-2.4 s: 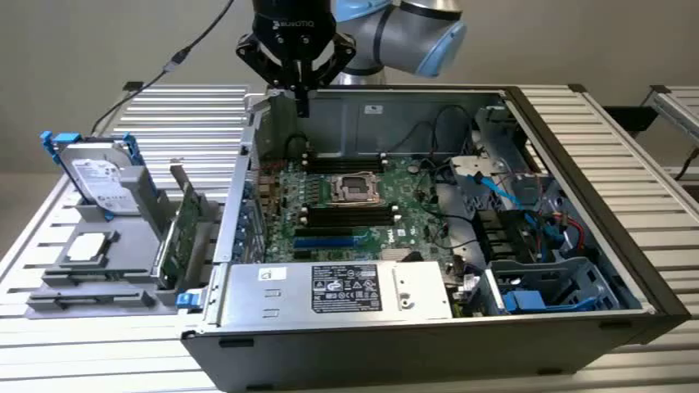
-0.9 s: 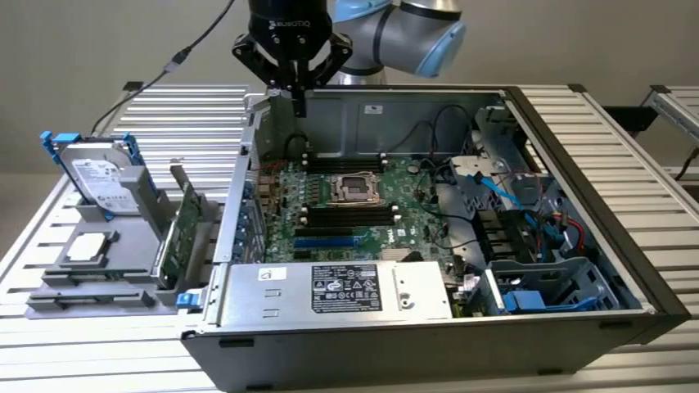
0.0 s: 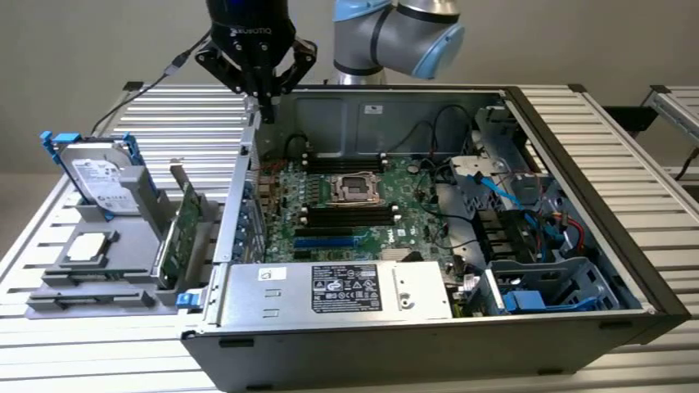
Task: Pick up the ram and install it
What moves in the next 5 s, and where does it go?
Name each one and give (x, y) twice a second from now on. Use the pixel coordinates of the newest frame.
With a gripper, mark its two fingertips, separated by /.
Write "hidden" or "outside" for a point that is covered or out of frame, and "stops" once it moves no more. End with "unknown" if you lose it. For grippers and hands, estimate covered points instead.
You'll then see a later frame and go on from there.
gripper: (271, 118)/(271, 118) (257, 122)/(256, 122) (244, 125)/(243, 125) (225, 128)/(224, 128) (206, 130)/(206, 130) (190, 131)/(190, 131) (173, 134)/(172, 134) (155, 141)/(155, 141) (140, 149)/(140, 149) (128, 156)/(128, 156) (116, 163)/(115, 163)

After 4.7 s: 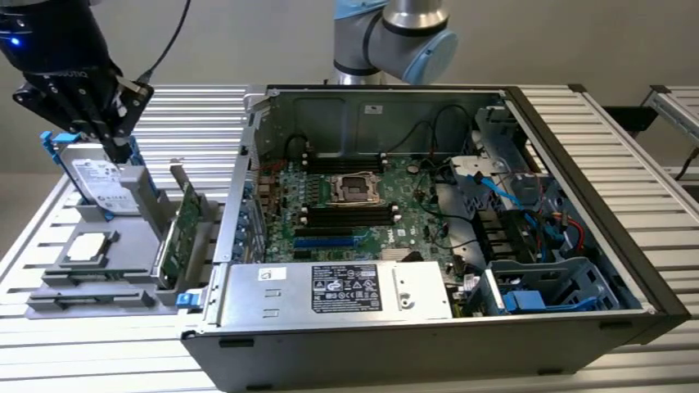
gripper: (123, 159)/(123, 159) (111, 166)/(110, 166) (99, 177)/(99, 177) (89, 190)/(89, 190) (78, 201)/(77, 200) (67, 210)/(66, 210) (61, 214)/(61, 214) stops

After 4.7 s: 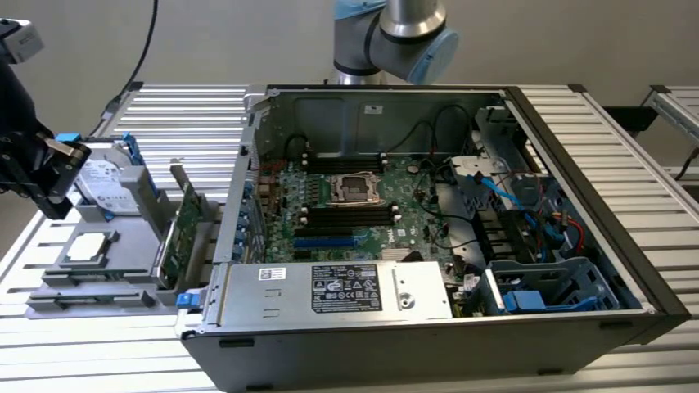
gripper: (61, 215)/(60, 215) (62, 216)/(61, 216) (63, 219)/(62, 219) (64, 222)/(63, 222) (65, 225)/(64, 225) (67, 229)/(66, 229) (69, 232)/(68, 233) (70, 236)/(70, 236) (72, 240)/(72, 240) (74, 243)/(73, 243) (75, 245)/(75, 245)

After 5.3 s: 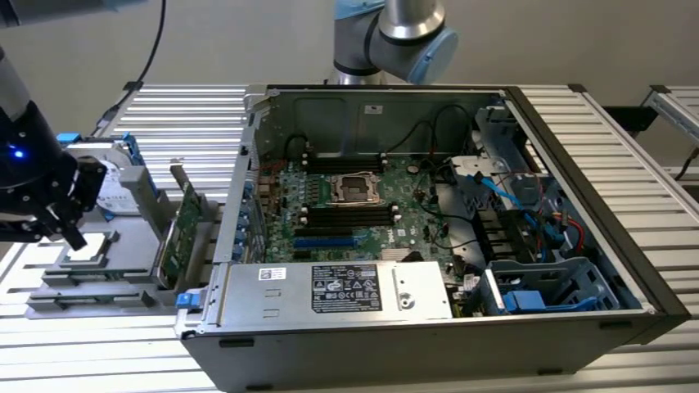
gripper: (76, 246)/(76, 247) (77, 249)/(77, 249) (79, 251)/(78, 252) (80, 254)/(80, 254) (81, 256)/(81, 256) (82, 257)/(81, 258) (78, 260)/(78, 261) (76, 262)/(76, 262) (76, 263)/(76, 263) (73, 263)/(73, 263) (76, 258)/(71, 267)

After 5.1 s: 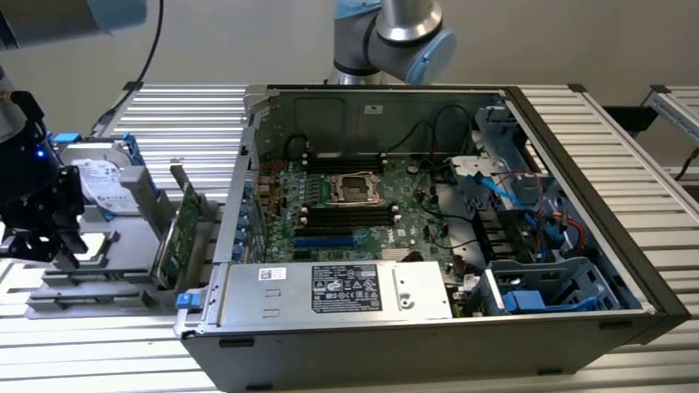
gripper: (76, 258)/(70, 268) (80, 260)/(72, 273) (83, 264)/(75, 277) (86, 268)/(78, 281) (87, 272)/(80, 285) (87, 278)/(80, 292) (85, 285)/(78, 299) stops

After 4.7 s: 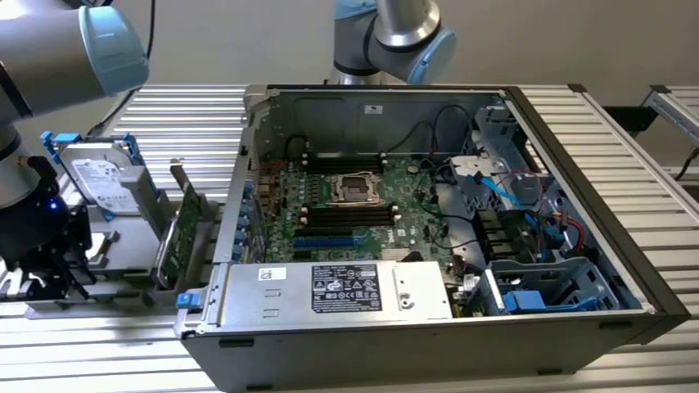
gripper: (86, 287)/(79, 301) (85, 289)/(78, 304) (88, 290)/(82, 304) (91, 290)/(85, 304) (92, 292)/(85, 307) (92, 294)/(86, 309) (95, 295)/(89, 309) (98, 295)/(92, 309) stops

